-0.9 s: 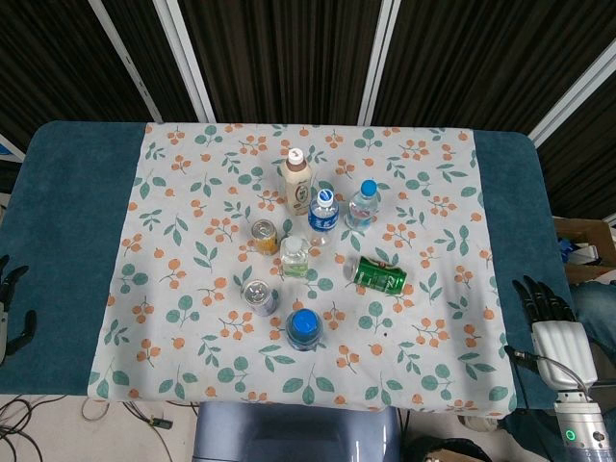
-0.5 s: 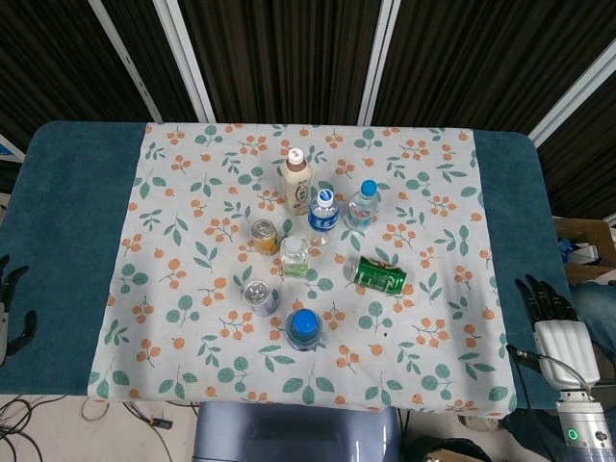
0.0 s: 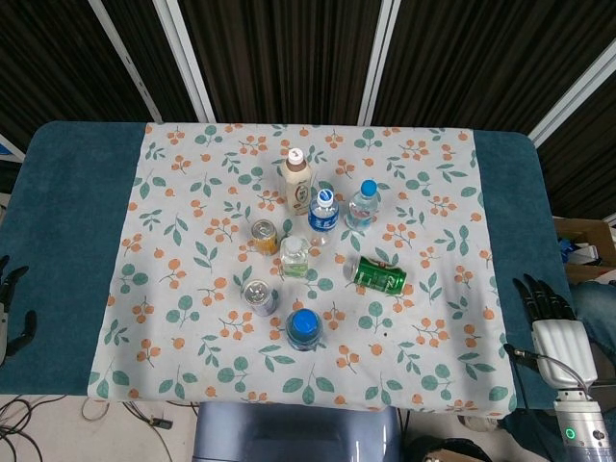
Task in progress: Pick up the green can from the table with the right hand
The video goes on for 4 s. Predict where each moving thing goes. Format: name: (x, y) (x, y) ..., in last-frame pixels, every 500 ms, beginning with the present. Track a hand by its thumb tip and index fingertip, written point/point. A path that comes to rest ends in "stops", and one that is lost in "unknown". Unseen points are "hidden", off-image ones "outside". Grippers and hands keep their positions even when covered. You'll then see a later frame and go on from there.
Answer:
green can: (378, 275) (378, 275) (378, 275) (378, 275) (378, 275) (378, 276) (377, 276) (376, 274) (401, 260)
right robot hand: (504, 346)/(514, 279) (473, 329)/(471, 261) (417, 312)/(407, 248) (382, 305)/(371, 247) (379, 300)/(369, 247) (376, 294)/(369, 252) (373, 289)/(369, 255) (373, 288)/(372, 253) (401, 275)/(403, 238)

